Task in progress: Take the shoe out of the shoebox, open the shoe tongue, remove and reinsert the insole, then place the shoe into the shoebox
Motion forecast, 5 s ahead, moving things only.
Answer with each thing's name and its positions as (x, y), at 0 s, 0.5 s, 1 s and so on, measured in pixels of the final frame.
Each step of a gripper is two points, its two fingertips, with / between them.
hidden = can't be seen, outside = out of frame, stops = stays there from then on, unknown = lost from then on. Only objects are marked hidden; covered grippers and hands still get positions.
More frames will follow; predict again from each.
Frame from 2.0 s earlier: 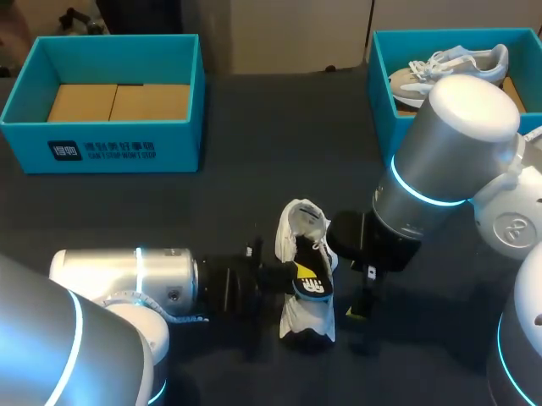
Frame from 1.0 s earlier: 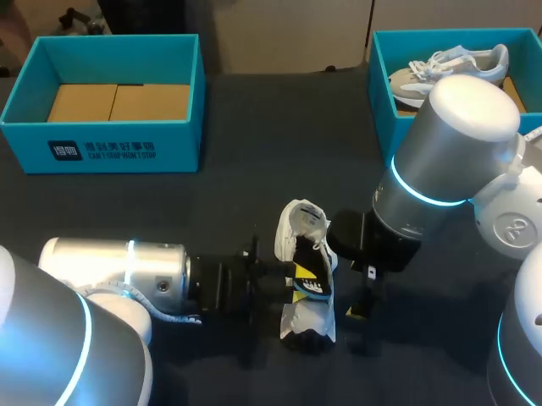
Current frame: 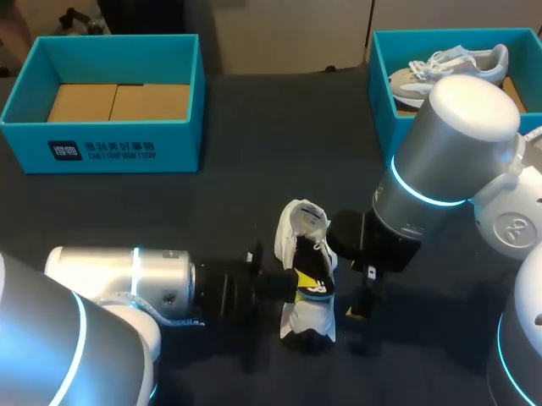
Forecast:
robot's left gripper: (315, 285)/(314, 288) (313, 279)/(313, 281) (315, 277)/(314, 283) (311, 276)/(310, 283) (315, 281)/(313, 292) (312, 284)/(310, 291) (312, 289)/(311, 292) (311, 284)/(310, 286) (314, 277)/(312, 289) (306, 276)/(302, 290) (297, 277)/(292, 290)

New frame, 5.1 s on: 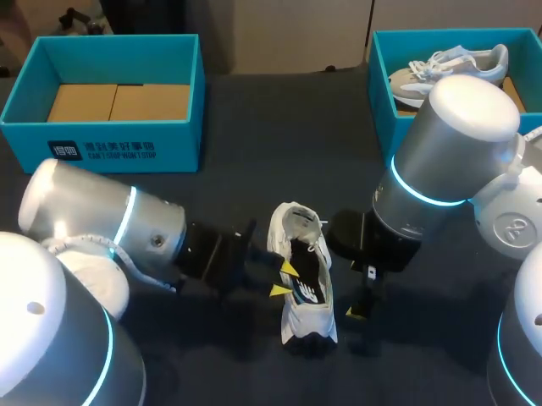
robot's left gripper: (296, 277)/(291, 289) (281, 268)/(281, 268) (281, 264)/(280, 264) (275, 262)/(274, 263) (275, 264)/(275, 264) (287, 266)/(286, 266) (294, 277)/(293, 277) (296, 288)/(295, 288) (295, 295)/(294, 295) (299, 304)/(298, 304) (304, 307)/(303, 307)
robot's right gripper: (353, 315)/(357, 274) (357, 312)/(360, 270) (398, 296)/(396, 255) (431, 288)/(427, 248) (437, 290)/(432, 250) (452, 286)/(445, 246) stops

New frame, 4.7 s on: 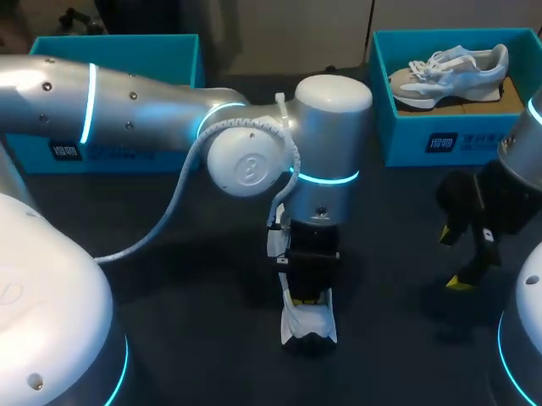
robot's left gripper: (301, 309)/(300, 309) (302, 302)/(301, 302) (298, 314)/(297, 313) (307, 306)/(306, 306) (305, 317)/(305, 317) (308, 307)/(307, 307) (308, 295)/(307, 295) (306, 278)/(305, 278) (314, 272)/(297, 273) (316, 269)/(294, 271) (325, 262)/(279, 268)

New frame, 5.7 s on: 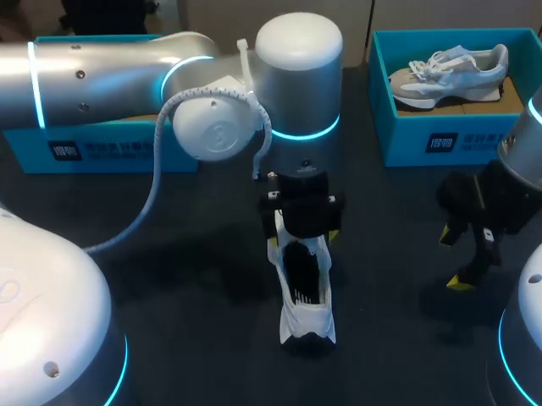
robot's left gripper: (325, 238)/(279, 245) (318, 212)/(271, 219) (311, 187)/(276, 192) (310, 208)/(292, 210) (308, 226)/(293, 227) (310, 234)/(296, 236) (312, 249)/(300, 251) (310, 249)/(298, 251) (310, 237)/(280, 248) (318, 237)/(272, 257) (313, 244)/(275, 272)

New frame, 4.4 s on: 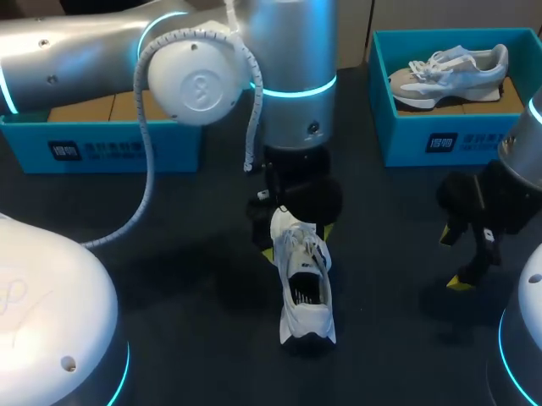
white sneaker: (303, 276) (303, 276) (303, 276) (303, 276) (303, 276) (303, 276) (303, 273) (304, 267) (304, 261) (296, 235) (284, 196)
robot's left gripper: (318, 238)/(272, 258) (316, 239)/(274, 264) (304, 254)/(282, 294) (302, 277)/(292, 320) (311, 293)/(307, 337) (311, 298)/(311, 343) (313, 307)/(316, 350) (311, 318)/(314, 347) (312, 332)/(313, 341) (308, 309)/(308, 318) (292, 263)/(292, 270)

